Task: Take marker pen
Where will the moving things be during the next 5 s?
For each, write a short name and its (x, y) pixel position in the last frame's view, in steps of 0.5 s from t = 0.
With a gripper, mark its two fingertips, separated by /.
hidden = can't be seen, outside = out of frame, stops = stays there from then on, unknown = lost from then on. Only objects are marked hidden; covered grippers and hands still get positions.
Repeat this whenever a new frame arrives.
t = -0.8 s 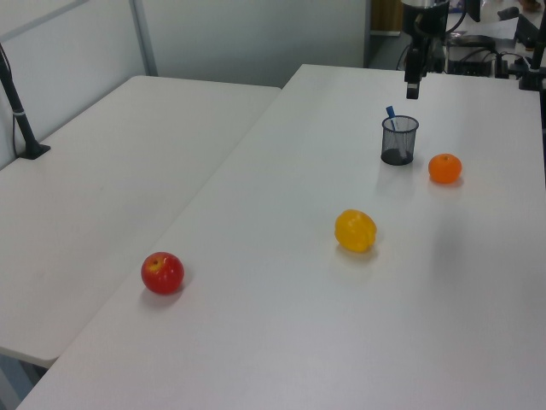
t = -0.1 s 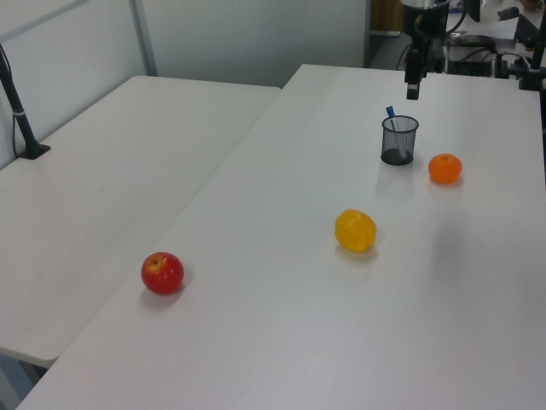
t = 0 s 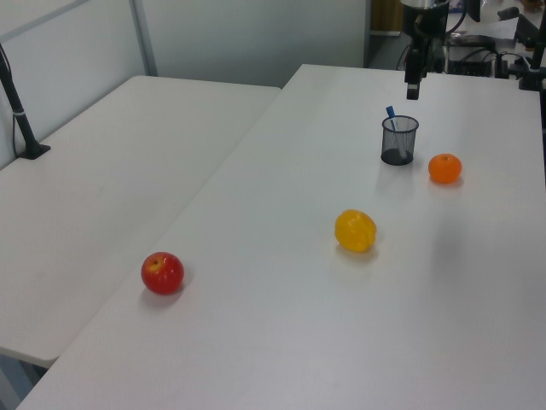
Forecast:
blue and white marker pen: (397, 132) (397, 132) (397, 132) (397, 132) (397, 132) (397, 132) (396, 132) (395, 132) (397, 132) (398, 128) (394, 104)
gripper: (420, 77)/(412, 98) (423, 74)/(413, 93) (425, 70)/(412, 88) (416, 68)/(400, 85) (405, 75)/(384, 88) (398, 92)/(380, 103) (387, 108)/(378, 113) (386, 108)/(379, 112) (391, 109)/(384, 112) (390, 108)/(386, 111) (388, 83)/(383, 84)

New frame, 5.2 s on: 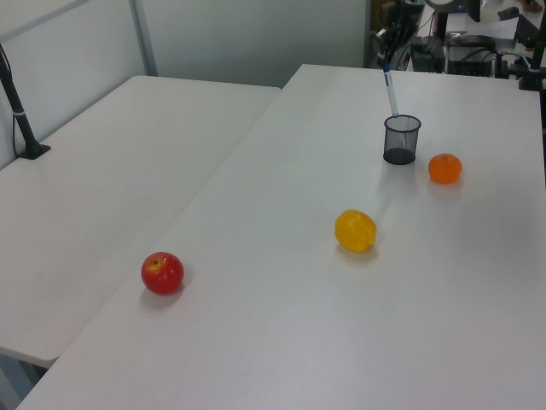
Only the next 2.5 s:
blue and white marker pen: (391, 90) (384, 102) (401, 143) (399, 184) (383, 203) (372, 219)
gripper: (385, 64)/(380, 66) (374, 72)/(370, 74) (380, 119)/(377, 122) (378, 164)/(376, 169) (378, 166)/(373, 176) (379, 153)/(369, 175)

